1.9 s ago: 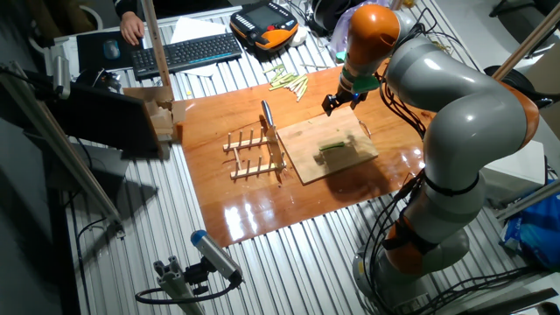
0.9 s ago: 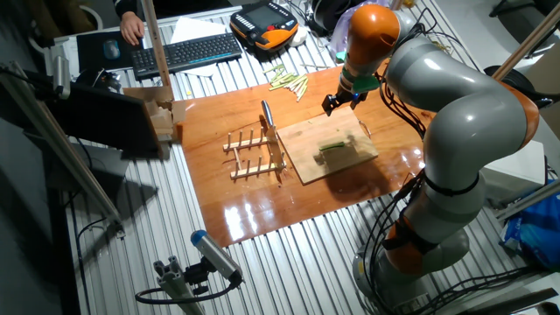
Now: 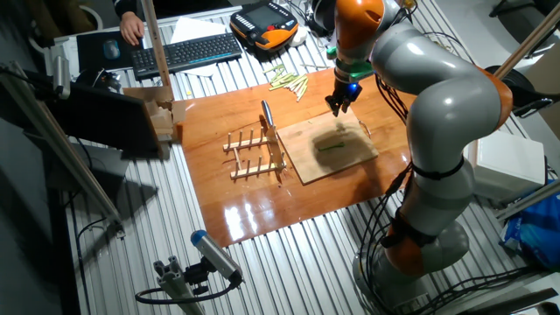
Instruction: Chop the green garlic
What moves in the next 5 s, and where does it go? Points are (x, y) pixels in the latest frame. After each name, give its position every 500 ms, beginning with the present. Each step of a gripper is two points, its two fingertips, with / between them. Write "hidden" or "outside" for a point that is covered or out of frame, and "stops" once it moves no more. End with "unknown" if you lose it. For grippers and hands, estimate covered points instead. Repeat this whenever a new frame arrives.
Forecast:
gripper: (333, 116)/(342, 112) (337, 114)/(338, 114) (338, 114)/(338, 114) (338, 114)/(338, 114) (338, 114)/(338, 114) (337, 114)/(337, 114) (320, 108)/(323, 107) (307, 119)/(309, 119) (295, 125)/(295, 125) (280, 129)/(281, 128) (273, 132)/(283, 131)

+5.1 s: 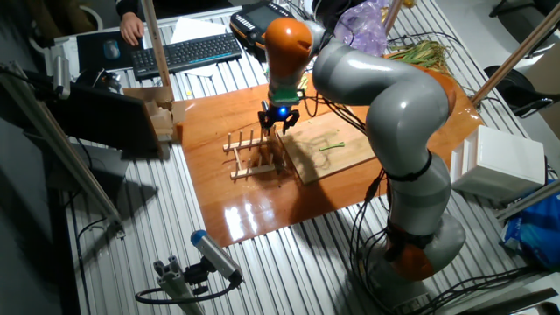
steel cleaver knife: (274, 138) (274, 138) (274, 138) (274, 138) (274, 138) (273, 138) (273, 135) (277, 130) (291, 124) (301, 126) (312, 131)
gripper: (271, 133)/(283, 132) (266, 136)/(279, 136) (266, 136)/(279, 136) (266, 138)/(277, 138) (268, 138)/(275, 138) (270, 138)/(273, 138) (272, 135)/(272, 135) (279, 132)/(280, 132) (289, 122)/(289, 122) (297, 123)/(297, 123) (310, 131)/(310, 130)

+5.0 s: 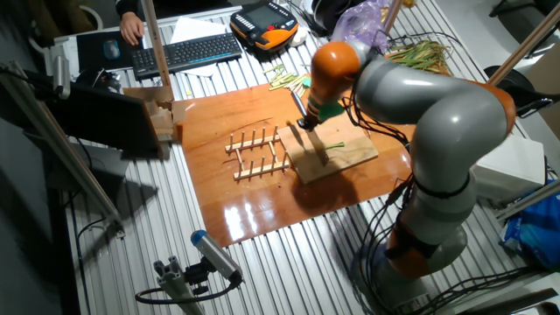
steel cleaver knife: (312, 131) (307, 129) (306, 130) (309, 128) (317, 126) (327, 129) (327, 133) (325, 137) stops
gripper: (310, 131)/(310, 130) (305, 129)/(306, 129) (303, 129)/(304, 129) (304, 129)/(304, 129) (312, 124)/(313, 124) (326, 126)/(326, 126) (322, 132)/(323, 132) (322, 136)/(322, 136) stops

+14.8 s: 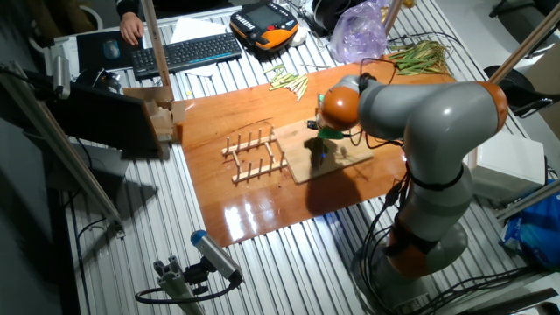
steel cleaver knife: (319, 135) (316, 135) (318, 133) (321, 131) (319, 132) (320, 135) (323, 140) (325, 142) stops
gripper: (317, 131)/(317, 131) (316, 130)/(316, 130) (318, 128)/(318, 128) (317, 128)/(317, 128) (315, 128)/(315, 128) (313, 132)/(314, 132) (317, 137)/(318, 137) (320, 140)/(321, 140) stops

